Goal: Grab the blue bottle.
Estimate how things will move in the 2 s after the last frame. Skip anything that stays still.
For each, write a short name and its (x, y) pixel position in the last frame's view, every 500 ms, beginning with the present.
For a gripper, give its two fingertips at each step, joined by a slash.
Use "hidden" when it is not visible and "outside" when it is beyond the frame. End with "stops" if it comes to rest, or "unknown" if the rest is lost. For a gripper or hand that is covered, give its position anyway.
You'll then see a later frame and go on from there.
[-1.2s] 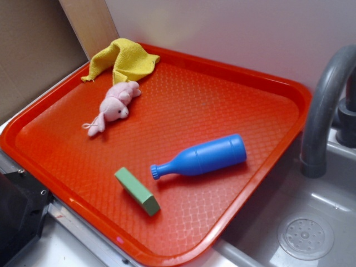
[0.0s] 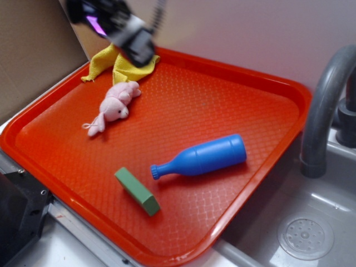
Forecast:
blue bottle: (204, 157) (204, 157) (204, 157) (201, 159) (168, 86)
robot's right gripper: (121, 36)/(146, 58) (191, 104)/(213, 137) (197, 144)/(214, 181) (204, 158)/(217, 190) (168, 95)/(187, 120)

